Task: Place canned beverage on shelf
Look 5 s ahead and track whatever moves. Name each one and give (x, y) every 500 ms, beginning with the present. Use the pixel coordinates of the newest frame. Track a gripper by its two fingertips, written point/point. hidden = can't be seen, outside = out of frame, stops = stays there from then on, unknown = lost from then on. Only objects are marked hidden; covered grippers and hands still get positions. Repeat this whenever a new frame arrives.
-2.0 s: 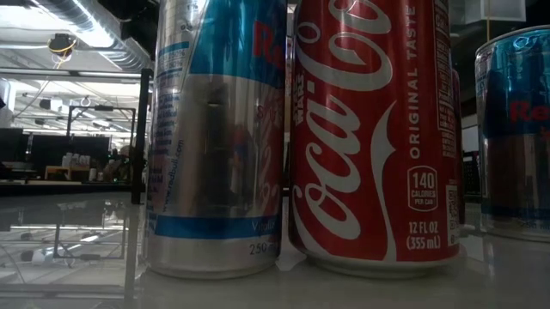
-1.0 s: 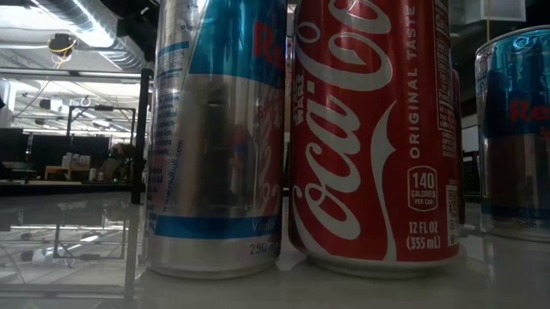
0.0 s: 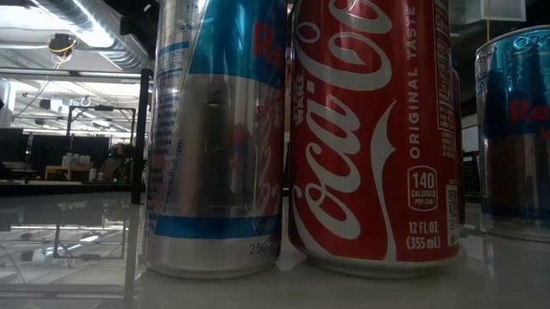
right gripper: outside outside outside outside outside outside outside outside outside (477, 24)/(543, 15) (481, 53)/(547, 45)

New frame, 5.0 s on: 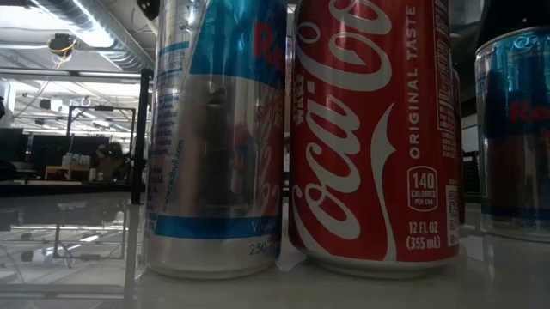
right gripper: (481, 53)/(547, 45) (486, 67)/(548, 60) (486, 69)/(548, 62) (480, 73)/(546, 67) (484, 71)/(548, 65) outside outside outside outside outside outside

